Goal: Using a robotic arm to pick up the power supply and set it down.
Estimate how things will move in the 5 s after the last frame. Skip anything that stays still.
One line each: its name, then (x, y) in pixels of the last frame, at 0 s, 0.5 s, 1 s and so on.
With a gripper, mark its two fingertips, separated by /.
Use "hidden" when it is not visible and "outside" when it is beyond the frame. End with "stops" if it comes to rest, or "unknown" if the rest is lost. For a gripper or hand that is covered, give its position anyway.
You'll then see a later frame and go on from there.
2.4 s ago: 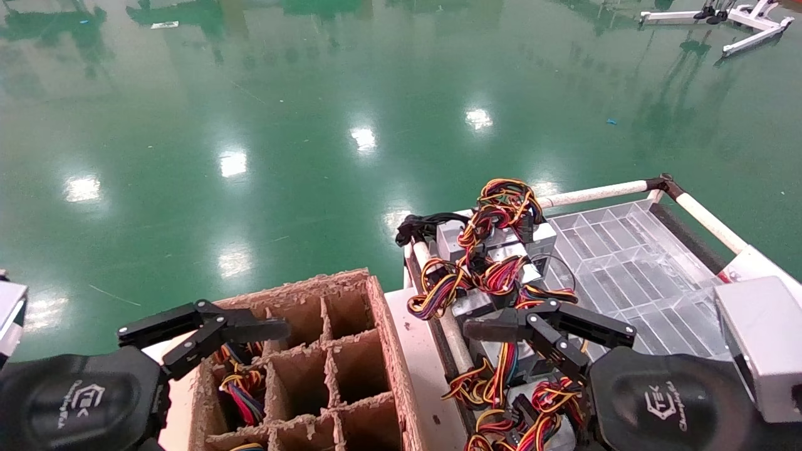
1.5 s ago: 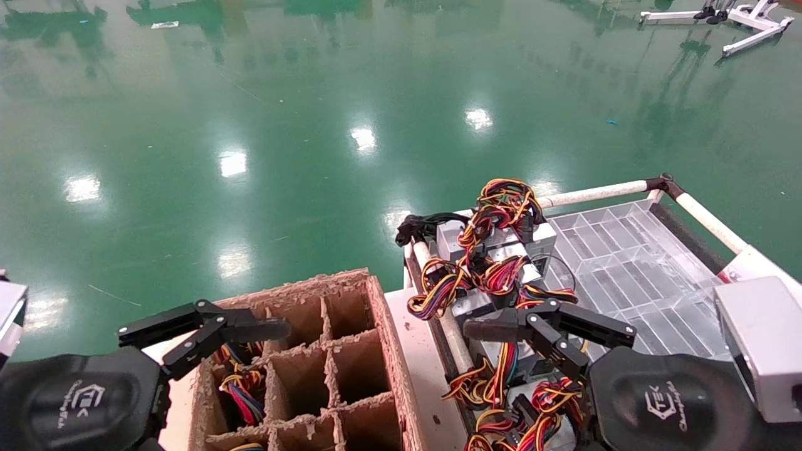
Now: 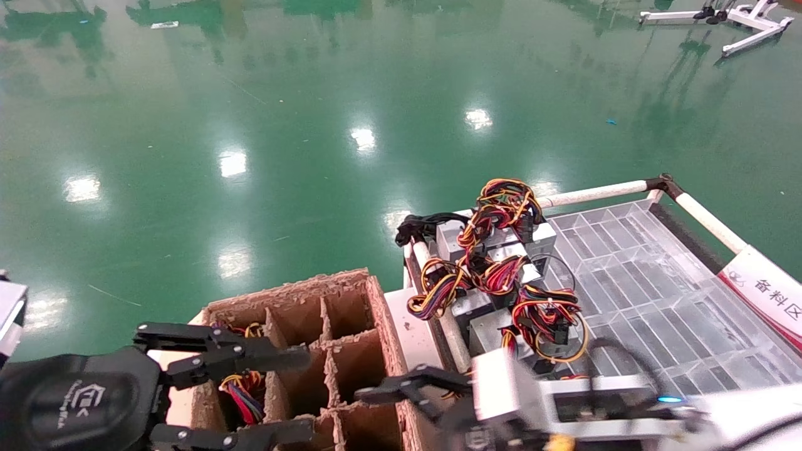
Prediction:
gray power supply with colored cables: (248, 447) (248, 447) (248, 447) (248, 447) hidden (222, 445) (228, 429) (241, 400) (310, 326) (415, 222) (474, 187)
robot's left gripper: (304, 434)/(304, 351) (311, 403)/(311, 375) (312, 392)/(312, 385) (312, 392)/(312, 385) (312, 396)/(312, 381) (308, 420)/(308, 361) outside/(296, 338) outside/(288, 329) stops
robot's right gripper: outside/(372, 412) outside/(286, 417) outside/(246, 437) outside/(238, 450) outside outside (236, 431)/(237, 426) (263, 368)/(264, 364) (302, 283)/(303, 278) (398, 180)/(398, 176) (481, 118)/(482, 114)

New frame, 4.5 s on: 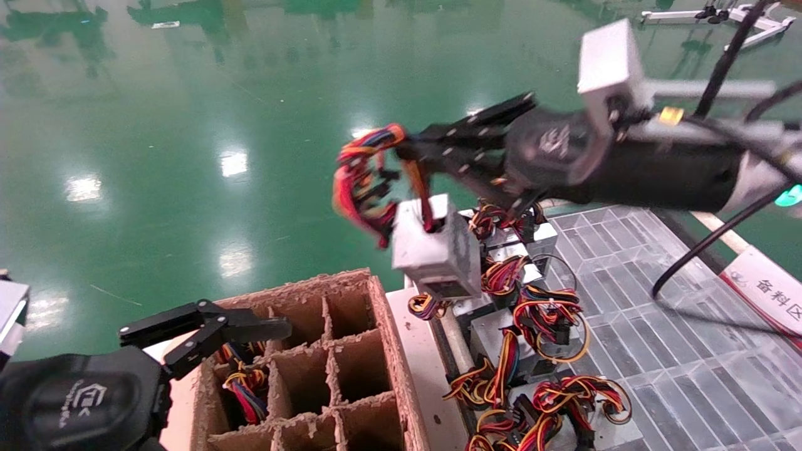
gray power supply with colored cables: (415, 222) (474, 187) (529, 171) (554, 187) (560, 215) (556, 231) (555, 242) (556, 245) (556, 249) stops
robot's right gripper: (398, 180)/(398, 176) (481, 118)/(482, 114) (543, 96)/(543, 92) (567, 115)/(567, 111) (567, 151)/(567, 148) (561, 186)/(561, 183) (558, 192)/(558, 190) (576, 207)/(576, 205) (588, 233)/(588, 230) (584, 238)/(585, 233) (580, 240)/(582, 219)

